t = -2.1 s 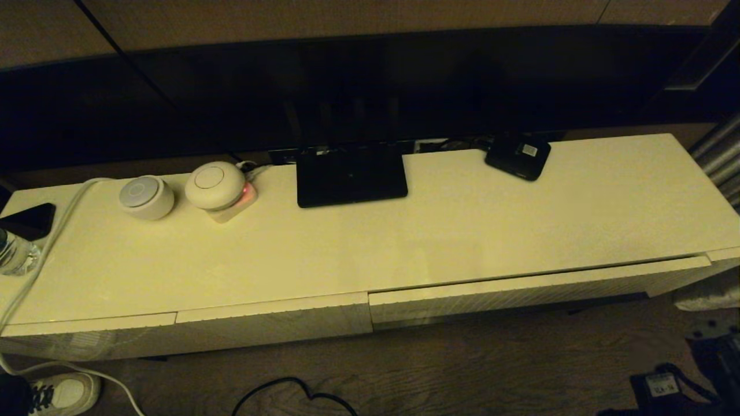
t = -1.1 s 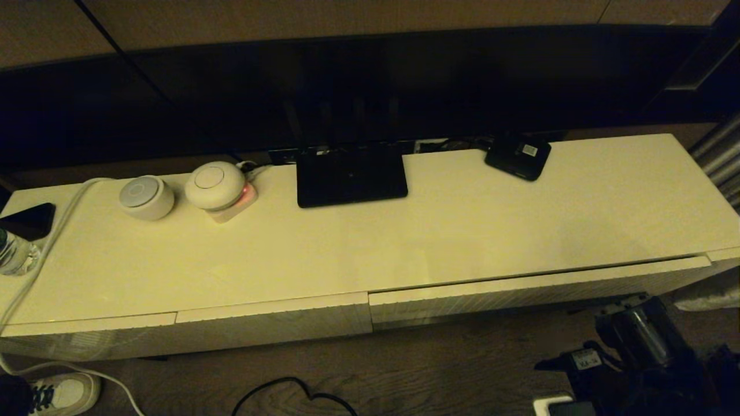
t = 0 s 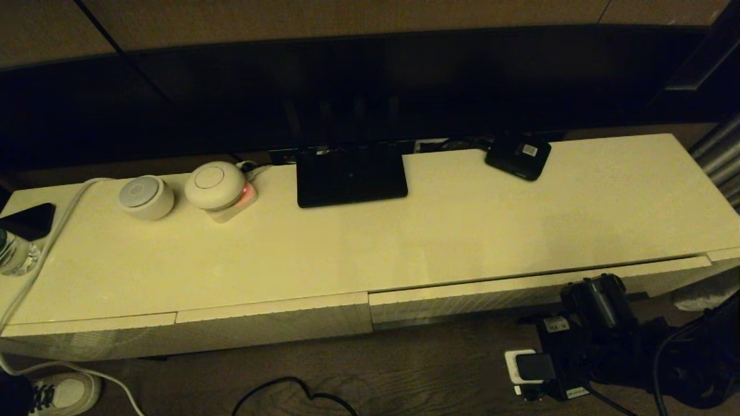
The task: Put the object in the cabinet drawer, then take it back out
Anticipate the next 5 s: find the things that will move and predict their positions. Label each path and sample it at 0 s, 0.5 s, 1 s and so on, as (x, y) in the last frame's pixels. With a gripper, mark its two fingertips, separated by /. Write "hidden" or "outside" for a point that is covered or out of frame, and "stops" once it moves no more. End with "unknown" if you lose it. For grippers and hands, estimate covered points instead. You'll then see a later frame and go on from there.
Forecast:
white cabinet drawer: (521, 255) (521, 255) (521, 254) (521, 253) (520, 251) (521, 254) (528, 275) (533, 294) stops
black folding umbrella: hidden hidden hidden hidden hidden hidden (552, 275) (556, 285) stops
robot's right gripper: (532, 382)/(517, 324) (521, 371)/(509, 315) (514, 363)/(504, 309) (509, 357)/(500, 305) (509, 361)/(500, 309) (516, 377)/(505, 323) (529, 406)/(513, 347) outside/(525, 373) outside/(529, 364) outside/(568, 367) outside

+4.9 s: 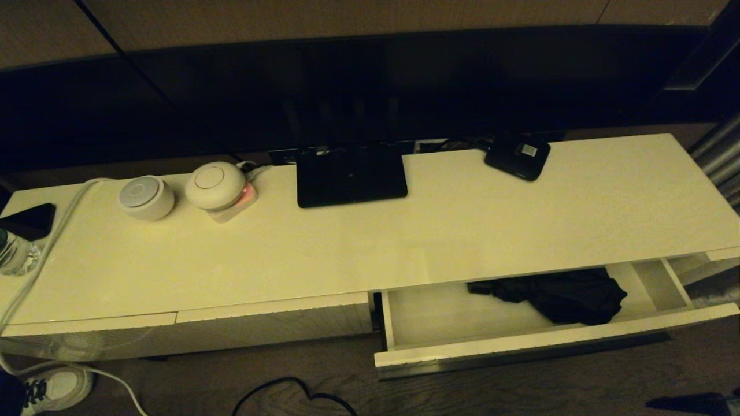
white cabinet drawer: (534, 299) (534, 299) (534, 299) (534, 299) (534, 299) (534, 299) (535, 302) (538, 314) (541, 326) (544, 334) (546, 341)
black folding umbrella: (558, 290) (558, 290) (558, 290) (558, 290) (558, 290) (558, 290) (559, 293) (563, 304) (567, 314) (570, 323) (574, 333)
robot's right gripper: outside/(646, 404) outside (659, 393)/(660, 393) (606, 374)/(607, 374) (573, 341)/(574, 341) (555, 317)/(556, 317) (549, 314)/(550, 314) (559, 342)/(560, 342) (574, 382)/(576, 381) outside/(593, 415) (587, 415)/(588, 415)

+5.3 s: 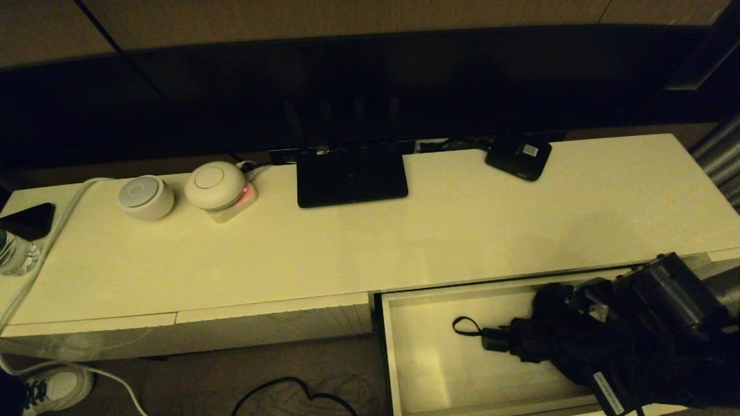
robot's right gripper: (586, 374)/(587, 373) (621, 353)/(622, 352) (625, 348)/(624, 346) (616, 349)/(613, 343) (619, 361)/(598, 318) (614, 357)/(590, 303) (600, 340)/(579, 285) (592, 334)/(572, 281) (588, 336)/(569, 284) (586, 335)/(572, 300) (578, 316)/(577, 315)

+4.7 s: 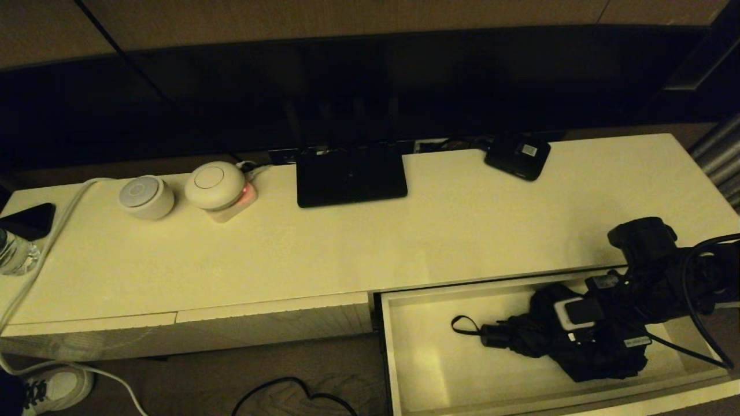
black folding umbrella: (572, 332) (569, 328) (581, 314) (602, 297) (624, 257) (597, 218) (555, 203) (546, 204) (549, 205) stops
robot's right gripper: (584, 331)/(573, 304) (581, 316)/(580, 314) (598, 303)/(597, 301) (626, 283)/(625, 281) (661, 248)/(661, 245) (625, 206)/(625, 204) (577, 194)/(577, 192) (568, 194)/(569, 192) (573, 202)/(574, 189) (581, 210)/(587, 164) (643, 278)/(645, 222)

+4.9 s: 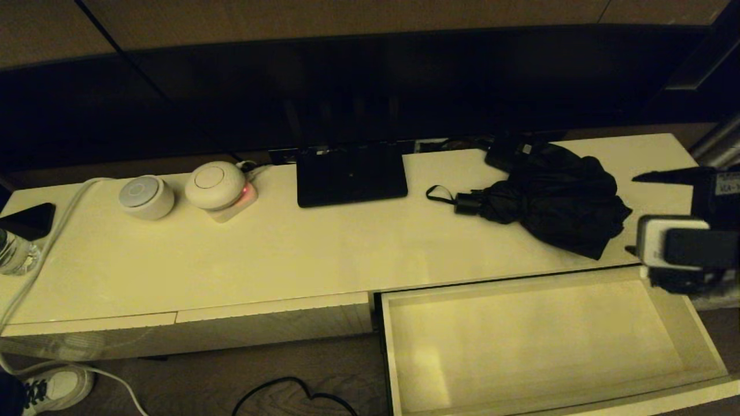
white cabinet drawer: (548, 347) (548, 347) (548, 347) (548, 347) (548, 347) (548, 347) (547, 343) (542, 325) (536, 306) (530, 286) (524, 267)
robot's right gripper: (625, 244)/(632, 179) (661, 344)/(660, 342) outside outside outside outside outside (562, 399)/(561, 398) (555, 358)/(554, 357) (546, 330)/(545, 329) (528, 307)/(528, 305)

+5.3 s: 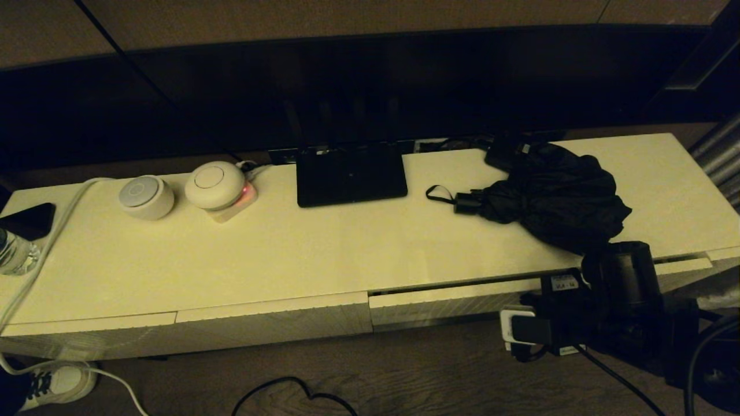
robot's right gripper: (521, 298)/(521, 297) (521, 286)/(521, 285) (561, 301)/(561, 299) (718, 294)/(718, 292) outside outside outside outside outside stops

